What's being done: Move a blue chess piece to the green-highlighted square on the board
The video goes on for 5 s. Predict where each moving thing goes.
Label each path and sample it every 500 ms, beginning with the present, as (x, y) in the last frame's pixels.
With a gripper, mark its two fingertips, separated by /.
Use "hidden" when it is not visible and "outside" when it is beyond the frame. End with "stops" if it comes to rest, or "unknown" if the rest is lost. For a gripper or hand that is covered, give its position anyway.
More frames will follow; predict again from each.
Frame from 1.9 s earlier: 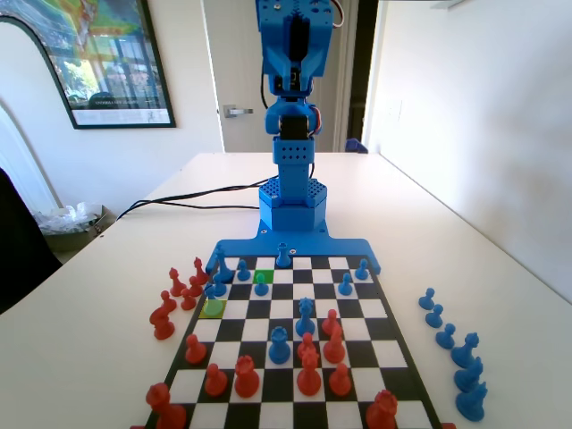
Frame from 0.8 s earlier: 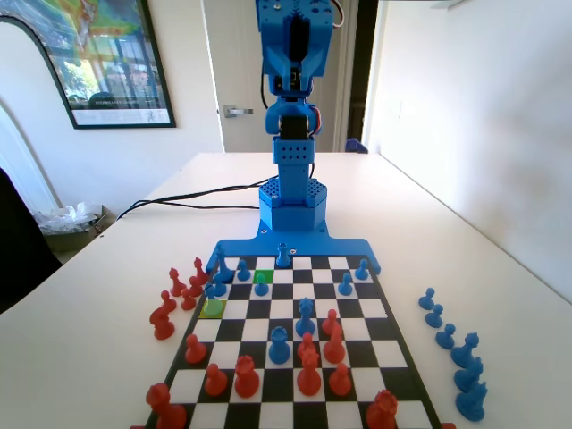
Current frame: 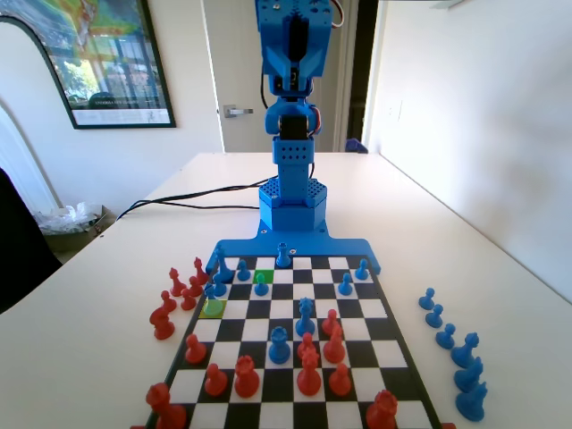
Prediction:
gripper: (289, 108)/(289, 108) (290, 103)/(290, 103) (224, 188)/(224, 188) (189, 245)/(189, 245) (175, 279)/(176, 279) (207, 276)/(208, 278) (211, 280)/(211, 286) (197, 297)/(197, 304) (194, 301)/(194, 308) (205, 306)/(204, 313) (201, 313)/(201, 321)

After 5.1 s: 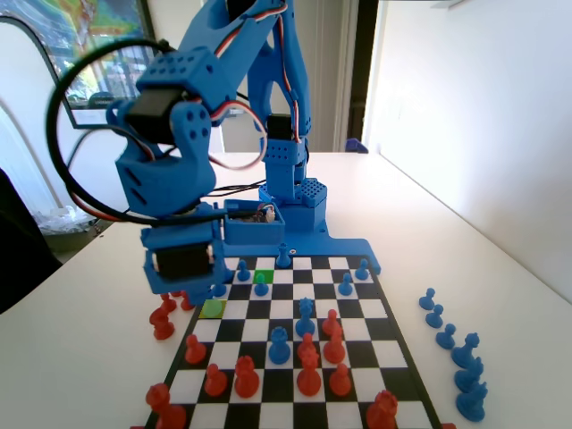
blue chess bishop: (212, 302) (212, 302) (212, 301) (212, 297) (215, 266) (253, 256) (266, 255) (267, 263) (264, 266) stops
gripper: (204, 313)/(204, 320) (209, 311)/(210, 318) (217, 312)/(217, 317) (212, 306)/(213, 309) (227, 274)/(227, 277) (265, 262)/(266, 264) (269, 266)/(270, 268) (267, 273)/(268, 275) stops

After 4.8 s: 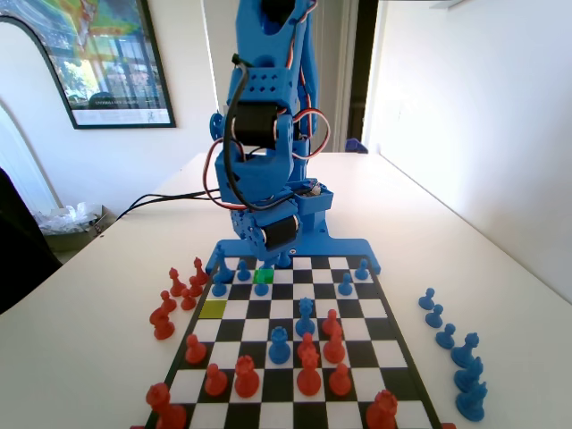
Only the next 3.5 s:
gripper: (267, 275)/(268, 277) (265, 276)/(266, 278) (264, 277)/(268, 282) (257, 268)/(261, 274) (242, 231)/(242, 231) (239, 120)/(239, 120) (276, 104)/(276, 104) (290, 107)/(290, 107)

